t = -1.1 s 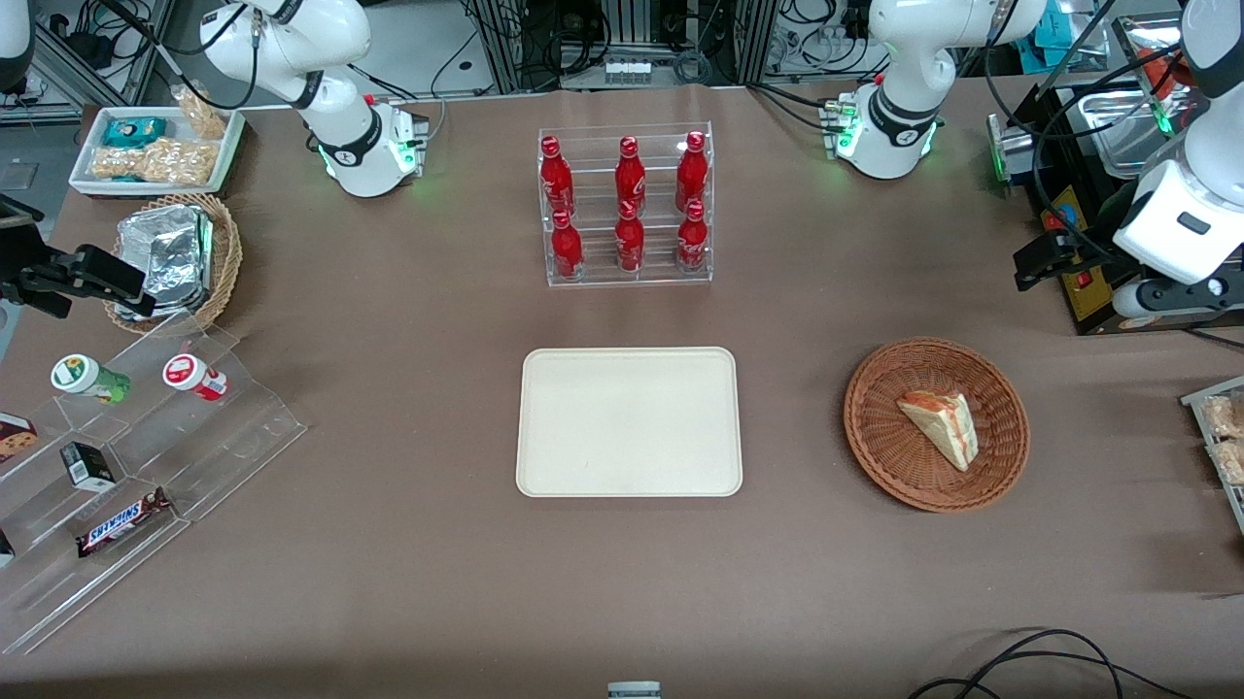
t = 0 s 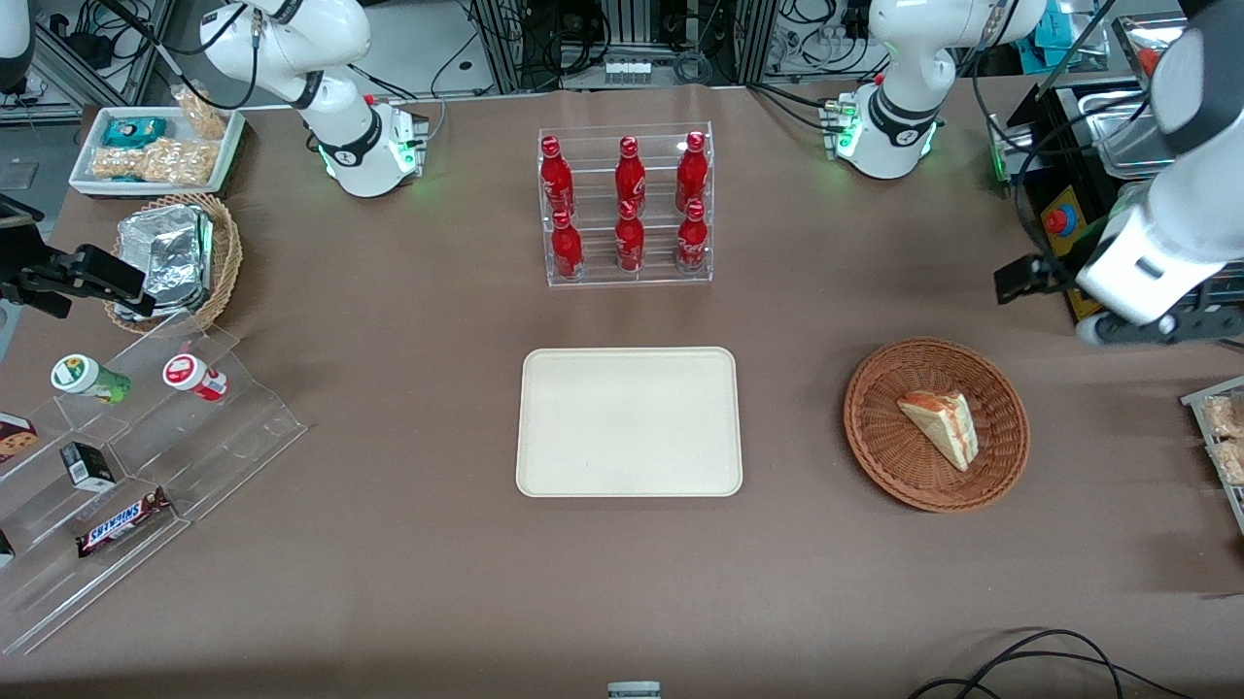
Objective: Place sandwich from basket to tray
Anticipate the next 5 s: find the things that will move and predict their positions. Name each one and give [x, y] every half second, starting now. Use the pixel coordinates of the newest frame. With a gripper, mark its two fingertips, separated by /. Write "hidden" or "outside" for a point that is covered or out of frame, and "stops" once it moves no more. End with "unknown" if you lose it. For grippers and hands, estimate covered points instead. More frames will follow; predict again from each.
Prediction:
triangular sandwich: [941, 425] [941, 425] [941, 425] [941, 425] [941, 424] [938, 413] [843, 404] [691, 404] [639, 418] [628, 421] [626, 420]
gripper: [1003, 297]/[1079, 292] [962, 366]/[1027, 360] [957, 414]/[1012, 389] [944, 436]/[981, 396] [937, 424]/[960, 390] [956, 402]/[964, 392] [850, 381]/[857, 376] [682, 373]/[695, 369] [633, 392]/[643, 389] [613, 402]/[643, 393] [626, 363]/[685, 345]

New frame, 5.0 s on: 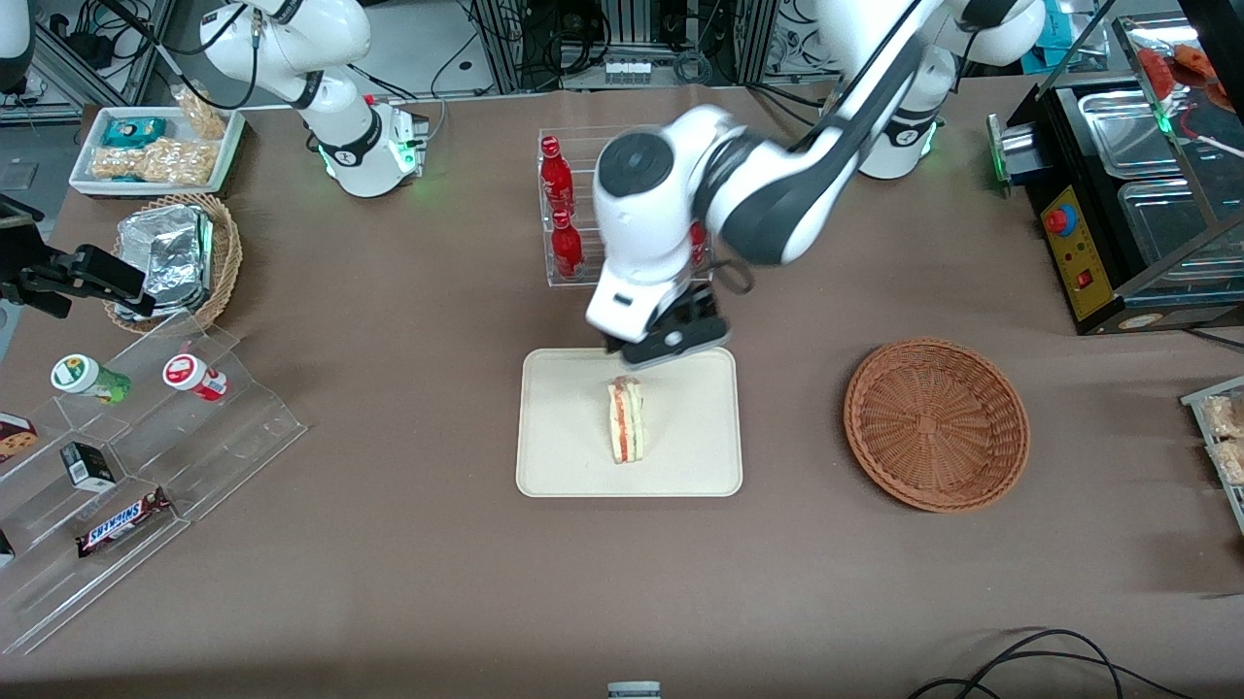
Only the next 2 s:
gripper: [633, 358]/[693, 339] [763, 373]/[821, 343] [859, 339]/[923, 317] [968, 297]/[1043, 294] [1021, 288]/[1102, 291]

